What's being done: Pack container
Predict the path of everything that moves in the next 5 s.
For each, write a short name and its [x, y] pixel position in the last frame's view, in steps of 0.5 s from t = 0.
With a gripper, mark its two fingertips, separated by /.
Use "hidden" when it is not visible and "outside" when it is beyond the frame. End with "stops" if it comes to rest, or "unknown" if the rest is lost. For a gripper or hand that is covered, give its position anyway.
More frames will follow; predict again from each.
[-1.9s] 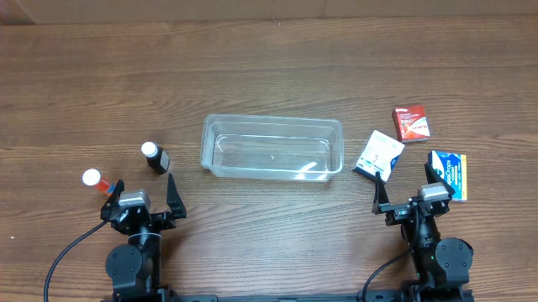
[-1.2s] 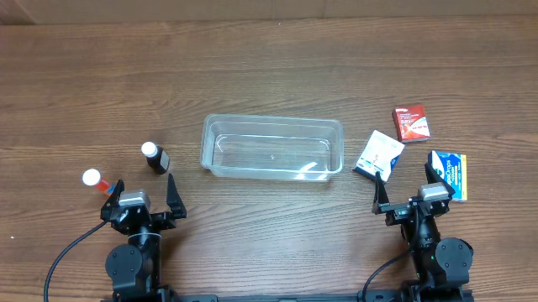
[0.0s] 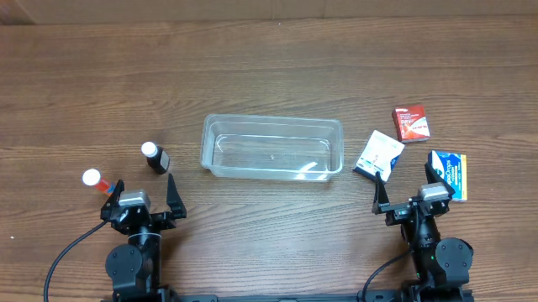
dark bottle with white cap: [156, 158] [156, 158] [156, 158] [156, 158] [156, 158] [156, 158] [156, 158] [156, 157] [156, 157] [156, 156] [190, 143]
robot's left gripper: [124, 182]/[170, 177] [124, 182]/[170, 177] [119, 187]/[164, 177] [95, 169]/[146, 152] [94, 144]/[146, 130] [118, 138]/[162, 127] [142, 152]/[179, 150] [147, 157]/[169, 157] [148, 158]/[164, 158] [150, 155]/[161, 155] [183, 123]/[195, 124]
robot's right gripper: [378, 174]/[424, 165] [378, 174]/[424, 166] [380, 174]/[421, 171] [394, 150]/[438, 156] [380, 155]/[422, 167] [414, 146]/[454, 167] stops

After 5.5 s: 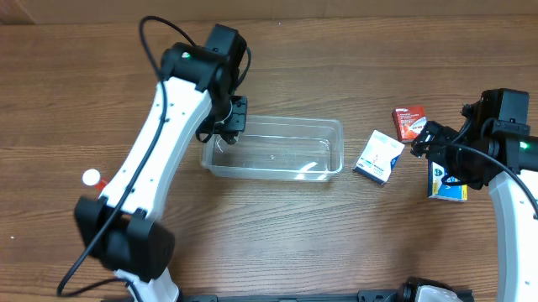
orange tube with white cap: [102, 184] [102, 184] [102, 184] [102, 184] [102, 184] [102, 184] [102, 184] [102, 184] [104, 183] [132, 173] [177, 157]
robot's left gripper: [220, 131]/[232, 132] [218, 135]/[228, 135] [219, 137]/[229, 137] [209, 136]/[236, 136] [115, 131]/[170, 118] [69, 217]/[119, 183] [75, 190]/[113, 161] [86, 190]/[119, 166] [98, 186]/[113, 176] [103, 186]/[112, 180] [193, 131]/[205, 130]

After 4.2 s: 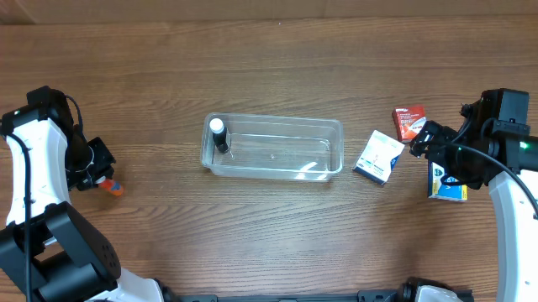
orange tube with white cap: [105, 183] [150, 167] [195, 151] [212, 148] stops
robot's left gripper: [101, 185]/[110, 178] [123, 146]/[135, 141] [201, 139]/[212, 137] [206, 143]/[217, 142] [197, 155]/[227, 153] [171, 120]/[218, 117] [96, 129]/[150, 118] [115, 146]/[163, 137] stops
robot's right gripper: [413, 144]/[451, 165] [413, 144]/[451, 165] [413, 144]/[451, 165] [413, 144]/[451, 165] [413, 144]/[451, 165] [413, 144]/[451, 165] [385, 125]/[426, 146] [367, 138]/[402, 160] [368, 145]/[403, 165] [367, 149]/[402, 167] [365, 155]/[400, 171]

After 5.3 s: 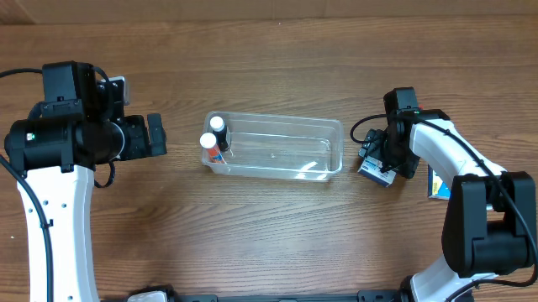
white and navy box: [382, 160] [382, 161] [383, 133] [329, 140] [317, 146] [315, 152] stops
robot's right gripper: [368, 156]/[397, 170] [371, 159]/[396, 170] [365, 129]/[397, 135] [310, 143]/[341, 141] [304, 151]/[339, 149] [307, 140]/[338, 138] [438, 112]/[485, 135] [443, 162]/[482, 180] [440, 164]/[480, 177] [429, 174]/[467, 182] [427, 179]/[460, 186]

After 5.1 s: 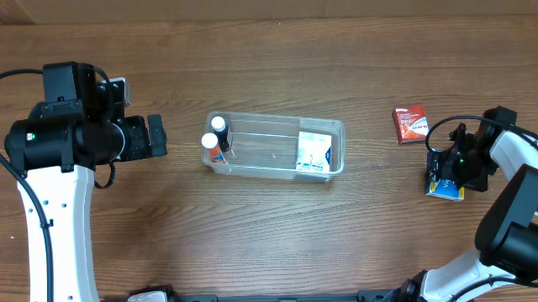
blue and yellow VapoDrops box: [446, 174] [445, 174] [411, 139] [368, 96] [295, 130] [279, 147] [278, 150] stops
robot's right gripper: [428, 178]/[458, 184] [428, 177]/[457, 184] [443, 145]/[473, 154] [350, 102]/[386, 105] [270, 137]/[303, 138] [266, 153]/[296, 156] [263, 154]/[299, 157] [272, 146]/[313, 145] [430, 60]/[477, 69] [406, 104]/[444, 109] [391, 130]/[427, 134]

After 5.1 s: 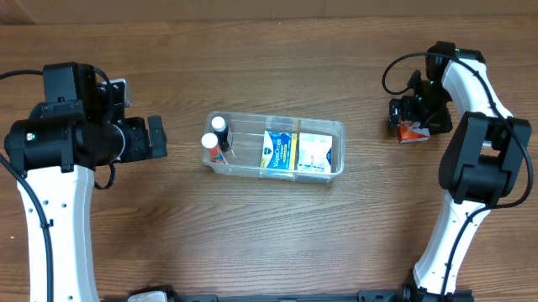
small red box: [411, 124] [411, 124] [410, 123] [414, 118] [383, 107] [294, 116] [244, 136] [242, 143] [243, 150] stops
robot's right gripper: [391, 129]/[427, 133] [394, 130]/[424, 134] [397, 131]/[422, 133] [399, 133]/[420, 135] [400, 102]/[426, 105] [263, 123]/[290, 121] [233, 144]/[258, 145] [225, 143]/[266, 148] [248, 141]/[289, 144] [377, 95]/[417, 120] [345, 138]/[382, 153]

